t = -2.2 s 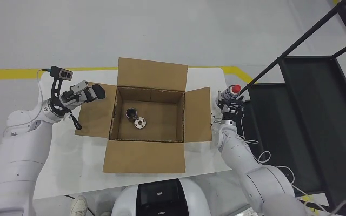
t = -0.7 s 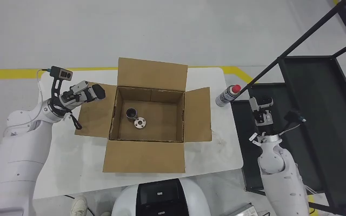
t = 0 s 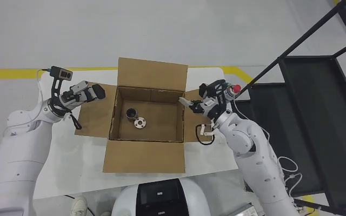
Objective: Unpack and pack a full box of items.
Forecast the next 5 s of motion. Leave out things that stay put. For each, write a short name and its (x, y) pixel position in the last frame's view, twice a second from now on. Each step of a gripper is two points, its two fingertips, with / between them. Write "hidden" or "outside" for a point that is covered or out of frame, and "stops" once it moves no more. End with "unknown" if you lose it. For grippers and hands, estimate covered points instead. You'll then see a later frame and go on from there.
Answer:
metal pipe sleeve: (131, 114) (131, 114) (131, 114) (131, 114) (131, 114) (131, 114) (130, 112) (130, 110) (132, 111) (137, 114) (143, 117)
robot's right gripper: (178, 100)/(201, 87) (157, 118)/(179, 103) (157, 118)/(179, 103) (139, 125)/(157, 102) (132, 128)/(146, 103) (126, 129)/(138, 103) (126, 120)/(132, 109) (126, 114)/(130, 105) (130, 117)/(135, 105) (141, 120)/(147, 107) (142, 121)/(147, 109)

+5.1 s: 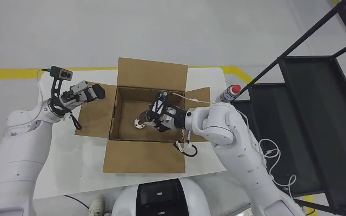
metal pipe sleeve: (144, 118) (176, 119) (209, 121) (234, 124) (227, 123) (221, 122) (221, 122) (221, 123) (221, 123) hidden hidden
robot's right gripper: (144, 123)/(150, 110) (200, 112)/(206, 101) (227, 120)/(234, 115) (233, 122)/(242, 120) (222, 121)/(231, 120) (216, 120)/(225, 118) (214, 120)/(239, 115) (215, 119)/(241, 107) (178, 115)/(199, 91) (173, 115)/(195, 91) (173, 115)/(195, 91)

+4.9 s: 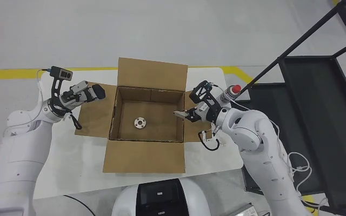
round metal flange: (140, 123) (140, 123) (140, 123) (140, 123) (140, 123) (140, 123) (140, 123) (140, 123) (140, 123) (140, 121) (134, 114)
robot's right gripper: (173, 115)/(195, 91) (173, 115)/(195, 91) (173, 115)/(195, 91) (173, 115)/(195, 91) (149, 125)/(165, 95) (145, 130)/(153, 98) (144, 133)/(149, 102) (139, 135)/(141, 107) (138, 135)/(140, 108) (138, 127)/(139, 116) (132, 120)/(132, 109)

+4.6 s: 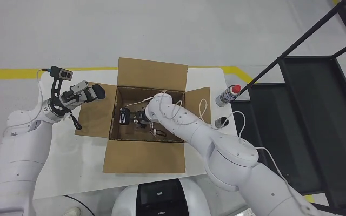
round metal flange: (138, 120) (132, 112) (146, 113) hidden hidden (218, 111) (234, 119) (238, 121) (242, 131) (235, 134) (230, 134)
robot's left gripper: (105, 89)/(84, 83) (105, 89)/(84, 83) (105, 89)/(84, 83) (99, 86)/(77, 80) stops
robot's right gripper: (137, 126)/(138, 115) (131, 118)/(131, 107) (144, 120)/(145, 108) (163, 127)/(165, 113) (163, 127)/(165, 113) (198, 118)/(204, 104) (231, 126)/(239, 116) (231, 126)/(239, 116) (238, 134)/(246, 126) (230, 137)/(238, 131) (224, 137)/(232, 132)

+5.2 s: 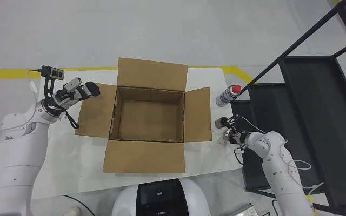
round metal flange: (228, 134) (228, 133) (228, 133) (228, 133) (228, 133) (228, 133) (229, 132) (234, 131) (230, 131) (226, 132) (207, 126)
robot's right gripper: (224, 137)/(231, 132) (221, 140)/(238, 126) (232, 149)/(246, 129) (233, 148)/(246, 127) (222, 143)/(236, 124) (222, 141)/(236, 123) (224, 135)/(231, 127) (231, 133)/(238, 125) (224, 139)/(229, 126) (219, 138)/(224, 125) (204, 129)/(210, 114)

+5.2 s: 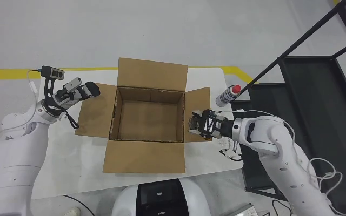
round metal flange: (195, 123) hidden hidden (148, 114) (151, 119) (149, 123) stops
robot's right gripper: (188, 130)/(192, 115) (161, 128)/(164, 114) (159, 124)/(162, 110) (146, 121)/(148, 108) (149, 124)/(151, 112) (144, 131)/(146, 104) (146, 132)/(148, 94) (197, 111)/(219, 82) (197, 111)/(219, 82) (229, 112)/(254, 94) (219, 125)/(240, 110)

